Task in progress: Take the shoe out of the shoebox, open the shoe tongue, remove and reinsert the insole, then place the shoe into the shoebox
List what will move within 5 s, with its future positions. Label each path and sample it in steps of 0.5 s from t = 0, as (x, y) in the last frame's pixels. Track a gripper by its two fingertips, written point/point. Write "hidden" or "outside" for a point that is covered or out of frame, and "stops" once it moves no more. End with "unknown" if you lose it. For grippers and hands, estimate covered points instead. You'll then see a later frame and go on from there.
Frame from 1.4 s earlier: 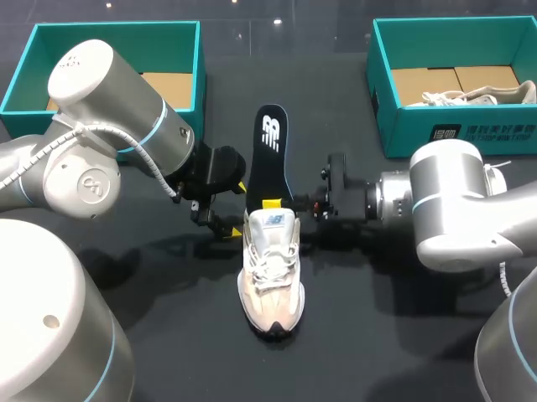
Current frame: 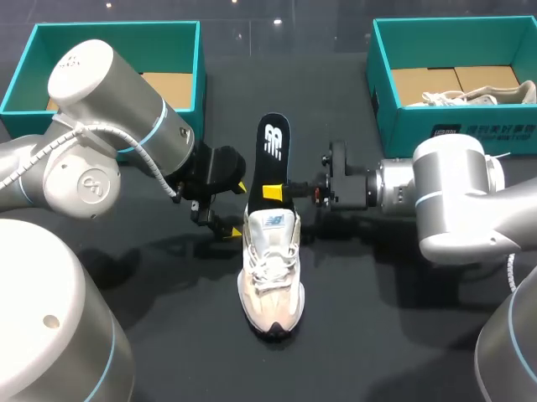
black insole: (270, 199) (270, 205) (269, 212) (268, 216) (269, 220) (269, 229) (270, 238) (270, 238) (270, 239) (271, 249) (271, 254)
robot's right gripper: (262, 191)/(263, 191) (262, 205)/(262, 204) (259, 208)/(260, 207) (255, 198)/(257, 195) (260, 185)/(261, 183) (260, 195)/(261, 195) (261, 211)/(261, 211) (256, 203)/(259, 198) (257, 190)/(259, 188) (259, 201)/(259, 201) (257, 211)/(258, 210)

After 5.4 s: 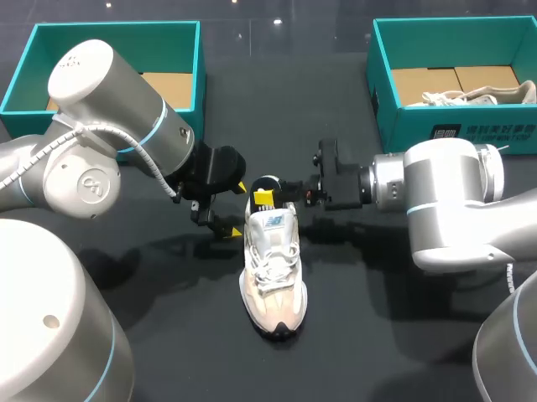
white sneaker: (273, 257) (273, 257) (273, 257) (273, 257) (275, 255) (284, 246) stops
black insole: (271, 255) (271, 255) (273, 259) (273, 259) (275, 256) (284, 247) stops
robot's right gripper: (254, 198)/(258, 193) (253, 189)/(253, 189) (260, 201)/(260, 200) (261, 203)/(261, 202) (257, 201)/(260, 199) (256, 193)/(259, 189) (263, 203)/(264, 203) (257, 198)/(265, 189) (263, 194)/(274, 185) (277, 187)/(291, 180) (298, 175)/(315, 170)

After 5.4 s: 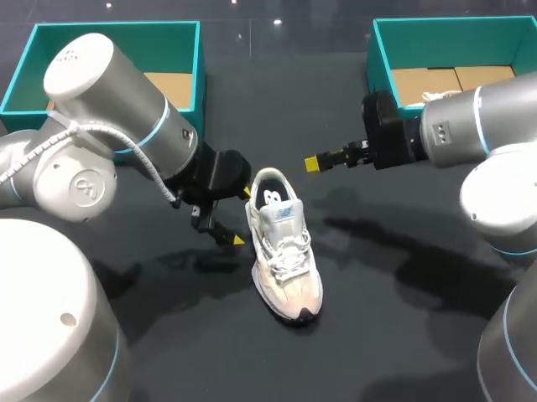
robot's left gripper: (245, 201)/(239, 242) (202, 193)/(193, 236) (169, 181)/(158, 222) (172, 176)/(160, 215) (142, 162)/(126, 200) (122, 155)/(105, 192) stops
robot's right gripper: (307, 166)/(325, 161) (302, 165)/(322, 162) (293, 167)/(312, 164) (288, 169)/(308, 165) (289, 166)/(305, 164) (285, 166)/(286, 166) (274, 170)/(274, 170) (256, 185)/(257, 185) (245, 192)/(246, 192) (258, 194)/(258, 194) (275, 194)/(275, 194)

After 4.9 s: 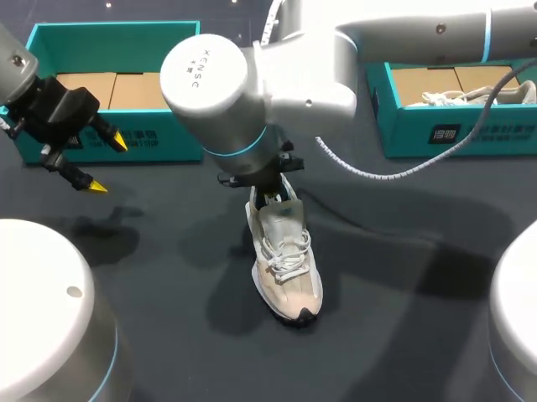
robot's right gripper: (272, 193)/(272, 193) (278, 206)/(279, 206) (284, 200)/(284, 200) (284, 215)/(284, 215) (283, 201)/(283, 201) (288, 209)/(288, 209) (278, 216)/(279, 216) (275, 203)/(275, 203) (278, 218)/(278, 217) (280, 206)/(280, 206) (280, 214)/(280, 214)

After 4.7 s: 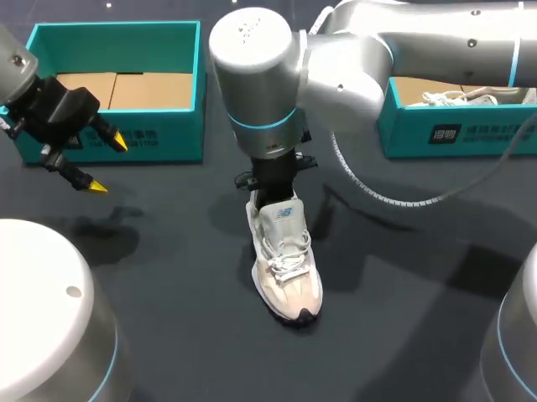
robot's right gripper: (281, 204)/(281, 204) (278, 221)/(279, 221) (264, 228)/(287, 221) (258, 226)/(301, 214) (255, 226)/(298, 214) (258, 229)/(302, 218) (260, 233)/(305, 223) (265, 246)/(310, 236) (266, 248)/(314, 237) (271, 256)/(307, 246) (280, 240)/(296, 235)

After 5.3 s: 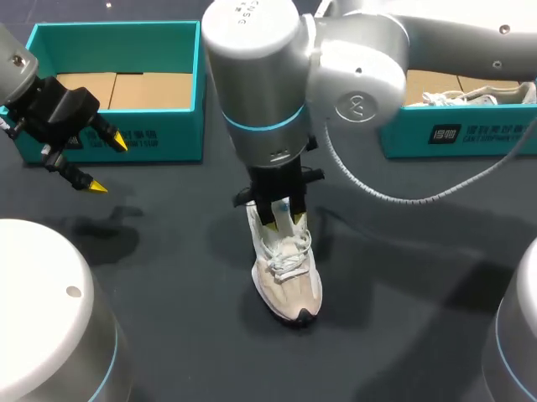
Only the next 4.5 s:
robot's right gripper: (274, 228)/(290, 223) (274, 225)/(287, 222) (274, 226)/(287, 221) (273, 219)/(285, 215) (269, 195)/(280, 183) (275, 203)/(285, 163) (271, 188)/(271, 145) (270, 189)/(264, 151) (269, 197)/(263, 161) (267, 197)/(262, 169)

